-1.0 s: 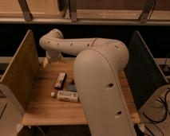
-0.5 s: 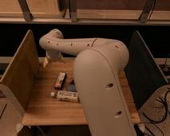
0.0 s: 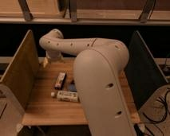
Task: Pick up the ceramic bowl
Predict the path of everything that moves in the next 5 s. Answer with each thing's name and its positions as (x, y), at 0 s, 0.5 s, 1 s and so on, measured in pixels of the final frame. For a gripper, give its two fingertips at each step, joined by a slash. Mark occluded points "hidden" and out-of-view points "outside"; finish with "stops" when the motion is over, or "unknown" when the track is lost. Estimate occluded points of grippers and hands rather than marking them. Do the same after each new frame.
orange ceramic bowl: hidden hidden hidden hidden (94, 92) (94, 92) (94, 92) (95, 92) (95, 92) (95, 92) (99, 93)
robot's right gripper: (46, 68)/(63, 63) (46, 68)/(63, 63) (46, 68)/(63, 63) (53, 73)/(71, 69) (69, 83)/(88, 80) (69, 83)/(88, 81) (76, 86)/(93, 87) (75, 88)/(92, 89) (77, 91)/(94, 92) (81, 92)/(90, 93) (85, 92)/(86, 92)

